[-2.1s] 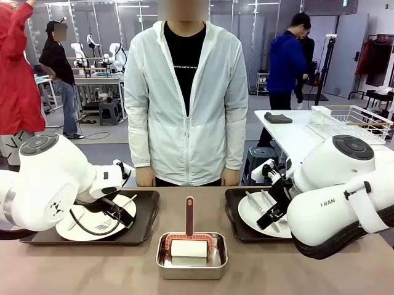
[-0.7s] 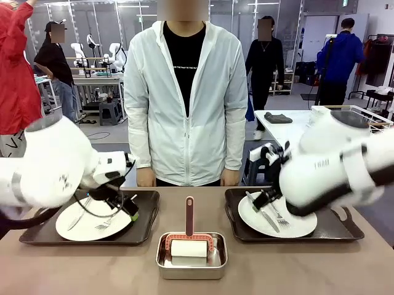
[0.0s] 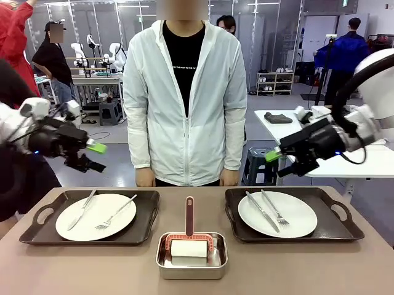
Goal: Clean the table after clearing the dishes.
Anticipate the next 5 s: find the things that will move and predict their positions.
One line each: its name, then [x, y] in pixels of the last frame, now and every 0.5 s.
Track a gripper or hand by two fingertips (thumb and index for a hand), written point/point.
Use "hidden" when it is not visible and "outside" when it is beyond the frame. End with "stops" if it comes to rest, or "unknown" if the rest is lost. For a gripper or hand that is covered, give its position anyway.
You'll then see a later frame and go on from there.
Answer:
dark brown tray: [94, 217] [94, 217] [94, 217] [94, 217] [94, 217] [99, 213] [137, 192] [221, 159] [279, 137] [292, 134] [297, 134]
white plate: [96, 216] [96, 216] [96, 216] [96, 216] [96, 216] [101, 213] [140, 191] [222, 158] [278, 135] [290, 132] [296, 132]
silver knife: [82, 210] [82, 210] [82, 210] [82, 210] [82, 210] [87, 206] [126, 186] [211, 158] [271, 138] [287, 135] [293, 135]
silver fork: [116, 213] [116, 213] [116, 213] [116, 213] [116, 213] [121, 209] [156, 187] [228, 154] [276, 131] [286, 129] [292, 130]
hand on the left: [153, 186]/[148, 191] [153, 186]/[148, 191] [153, 186]/[148, 191] [115, 182]/[109, 186] [80, 182]/[73, 186] [69, 194]/[60, 196] [103, 179]/[95, 183] [191, 160]/[185, 164] [262, 146]/[256, 151] [291, 142]/[286, 147] [297, 139]/[292, 145]
hand on the right: [221, 185]/[226, 191] [221, 185]/[226, 191] [221, 185]/[226, 191] [194, 181]/[198, 187] [169, 181]/[172, 189] [158, 193]/[164, 199] [181, 175]/[188, 178] [228, 144]/[235, 144] [257, 126]/[263, 124] outside outside
robot's left gripper: [106, 153]/[105, 169] [35, 151]/[45, 175] outside outside outside outside outside outside outside [22, 125]/[28, 135] [93, 176]/[101, 168]
robot's right gripper: [278, 175]/[267, 159] [344, 179]/[343, 153] outside outside stops

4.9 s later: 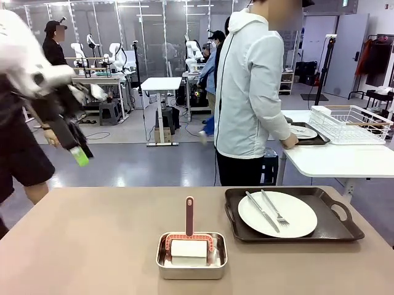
silver knife: [292, 135] [294, 135] [294, 135] [295, 132] [296, 112] [298, 96] [297, 96] [303, 96] [318, 92] [320, 110] [319, 115]
pink lint roller: [189, 235] [189, 235] [189, 235] [189, 235] [189, 235] [189, 235] [189, 235] [189, 235] [189, 235] [190, 233] [189, 219]
dark grey cloth: [278, 118] [278, 118] [278, 118] [277, 116] [289, 107] [299, 97] [298, 96] [293, 101] hidden hidden hidden
hand on the left: [297, 140]/[292, 146] [295, 135]/[292, 141] [296, 129]/[293, 132] [297, 128]/[293, 132] [295, 110]/[292, 117] [293, 97]/[290, 104] [291, 98]/[289, 104] [299, 98]/[297, 104] [318, 95]/[317, 101] [320, 108]/[318, 114] [297, 123]/[293, 129]
robot's left gripper: [85, 165]/[91, 159] [105, 197]/[113, 184] [102, 193]/[111, 180] [132, 206]/[142, 193] [162, 209]/[168, 198] [180, 215]/[185, 204] [187, 218]/[192, 208] [189, 219]/[190, 217] [189, 218]/[189, 217] [188, 219]/[189, 216] [193, 199]/[192, 197]

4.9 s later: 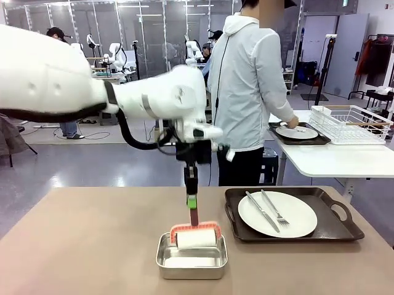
silver fork: [294, 130] [295, 129] [294, 117] [295, 108] [296, 102] [294, 102] [297, 98] [316, 92] [322, 103] [323, 110] [323, 112]
pink lint roller: [195, 225] [168, 194] [144, 185] [138, 184] [136, 187] [130, 199] [129, 209] [129, 215] [109, 216] [78, 214] [43, 211]
dark grey cloth: hidden hidden [291, 109] [294, 108] [295, 101] [294, 104] [286, 105] [277, 106] [275, 107] hidden hidden
hand on the left: [297, 123]/[294, 128] [295, 125]/[291, 131] [292, 114]/[289, 120] [291, 104]/[288, 110] [293, 98]/[290, 105] [290, 99]/[287, 106] [294, 98]/[292, 104] [317, 92]/[316, 98] [322, 100]/[320, 106] [315, 113]/[314, 120] [305, 129]/[307, 136]
robot's left gripper: [192, 209]/[192, 207] [174, 170]/[172, 169] [125, 174]/[121, 175] [127, 172]/[124, 173] [124, 177]/[121, 180] [117, 190]/[114, 193] [113, 201]/[110, 205] [116, 209]/[113, 213] [101, 210]/[99, 214] [57, 208]/[54, 211] [29, 200]/[25, 203]

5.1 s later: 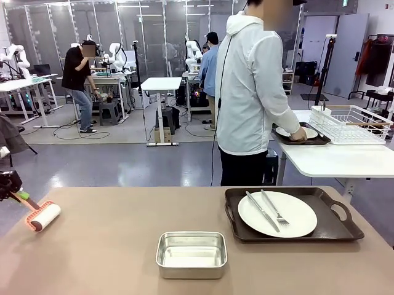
white plate: [297, 132] [292, 118] [301, 118] [302, 114] [310, 110] [342, 96] [366, 97] [361, 114] [366, 114] stops
pink lint roller: [36, 210] [35, 192] [35, 191] [34, 190] [34, 190] [69, 179] [129, 195] [170, 216] [186, 224] [193, 231] [193, 234]
dark grey cloth: hidden [299, 108] [297, 111] [305, 112] [303, 107] [287, 104] [280, 103] hidden [275, 109] [279, 114] [279, 117]
hand on the left: [303, 132]/[305, 140] [297, 114]/[302, 119] [301, 112]/[303, 117] [303, 108]/[303, 114] [308, 105]/[308, 111] [338, 92]/[338, 98] [369, 81]/[370, 92] [371, 92]/[372, 101] [358, 107]/[356, 115] [284, 146]/[279, 151] [259, 154]/[255, 159]
hand on the right: outside outside outside [305, 105]/[314, 109] outside outside outside outside outside outside [273, 113]/[277, 116]
robot's left gripper: [25, 198]/[21, 201] [28, 182]/[24, 185] [22, 173]/[17, 175] [25, 176]/[20, 178] [25, 176]/[20, 178] [58, 158]/[54, 157] [135, 182]/[134, 178] [172, 202]/[175, 197] [188, 209]/[189, 204] [195, 216]/[195, 212] [194, 221]/[193, 212]

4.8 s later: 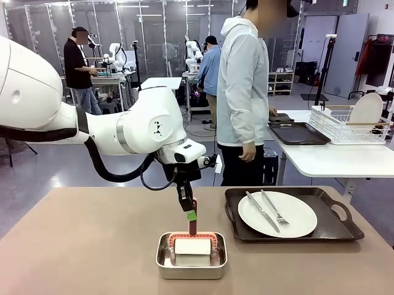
dark brown tray: [291, 214] [291, 214] [291, 214] [291, 214] [291, 214] [291, 214] [291, 214] [291, 214] [291, 214] [286, 211] [262, 199]
white plate: [278, 214] [278, 214] [278, 214] [278, 214] [278, 214] [278, 214] [278, 214] [278, 214] [278, 214] [274, 211] [256, 199]
silver knife: [263, 212] [263, 212] [263, 212] [263, 212] [263, 212] [263, 212] [263, 212] [263, 212] [263, 212] [260, 210] [245, 199]
silver fork: [275, 208] [275, 208] [275, 208] [275, 208] [275, 208] [275, 208] [275, 208] [275, 208] [275, 208] [271, 206] [252, 194]
hand on the left: [253, 156]/[248, 162] [269, 151]/[264, 156] [232, 156]/[228, 162] [195, 162]/[192, 167] [162, 166]/[160, 171] [152, 166]/[151, 171] [153, 172]/[152, 178] [161, 179]/[159, 185] [182, 183]/[179, 191] [223, 189]/[219, 202] [206, 188]/[205, 199]
hand on the right: [273, 113]/[277, 116] outside outside outside [234, 160]/[236, 166] [212, 168]/[215, 174] [217, 177]/[219, 182] [230, 183]/[233, 188] [257, 186]/[261, 191] [318, 188]/[326, 192] [278, 176]/[286, 174]
robot's left gripper: [194, 219]/[193, 214] [195, 218]/[194, 204] [195, 205]/[194, 189] [196, 207]/[195, 191] [196, 205]/[195, 189] [135, 154]/[128, 158] outside outside outside stops

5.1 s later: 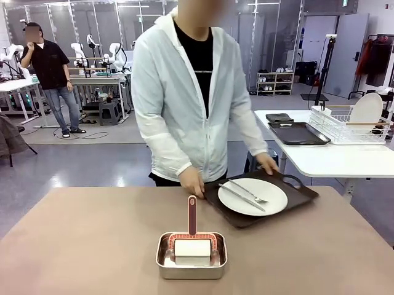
dark brown tray: [257, 197] [241, 170] [268, 141] [288, 134] [297, 132] stops
white plate: [252, 197] [239, 170] [267, 141] [287, 132] [297, 131] stops
silver knife: [242, 197] [232, 172] [262, 143] [284, 134] [295, 133] [296, 135] [296, 135] [296, 135] hidden hidden hidden
silver fork: [248, 192] [235, 167] [264, 140] [284, 132] [294, 131] stops
hand on the left: [203, 187]/[203, 198] [199, 170]/[200, 178] [247, 147]/[242, 153] [279, 138]/[274, 144] [294, 135]/[290, 141] [289, 137]/[286, 144] [292, 134]/[288, 140] [299, 129]/[295, 134] outside outside outside
hand on the right: [270, 173]/[278, 170] [240, 151]/[246, 148] [245, 131]/[249, 128] outside outside outside outside outside outside outside outside
robot's right gripper: outside outside outside [390, 171]/[384, 150] [281, 157]/[270, 155] [249, 175]/[242, 184] [245, 178]/[237, 187] [240, 180]/[234, 190] [208, 195]/[205, 208] [201, 199]/[199, 213] [195, 204]/[194, 217]

